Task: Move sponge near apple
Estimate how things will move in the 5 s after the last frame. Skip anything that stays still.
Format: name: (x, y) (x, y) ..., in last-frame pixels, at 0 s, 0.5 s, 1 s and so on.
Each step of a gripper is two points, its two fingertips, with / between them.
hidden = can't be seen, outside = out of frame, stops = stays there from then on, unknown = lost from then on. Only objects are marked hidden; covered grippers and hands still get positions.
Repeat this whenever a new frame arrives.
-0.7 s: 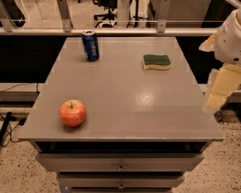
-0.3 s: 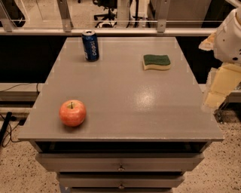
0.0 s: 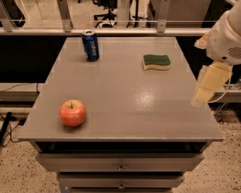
green and yellow sponge: (157, 62) (157, 62) (157, 62) (157, 62) (157, 62) (157, 62) (158, 63) (156, 63) (151, 65) (142, 72) (129, 86)
robot gripper: (196, 104)/(195, 45) (171, 92)/(180, 43) (160, 83)/(172, 43) (155, 74)/(169, 44) (150, 66)/(166, 45) (152, 66)/(164, 49) (154, 66)/(161, 54) (153, 67)/(157, 57) (148, 69)/(153, 58) (140, 77)/(144, 64) (128, 91)/(131, 75)

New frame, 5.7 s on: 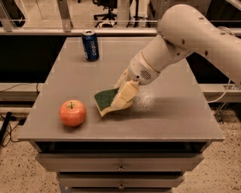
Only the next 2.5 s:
green and yellow sponge: (113, 101) (110, 102) (107, 103) stops
robot gripper: (113, 107)/(115, 89) (110, 108)/(111, 90) (107, 110)/(108, 91) (106, 112)/(108, 82) (114, 107)/(118, 70) (122, 101)/(127, 60)

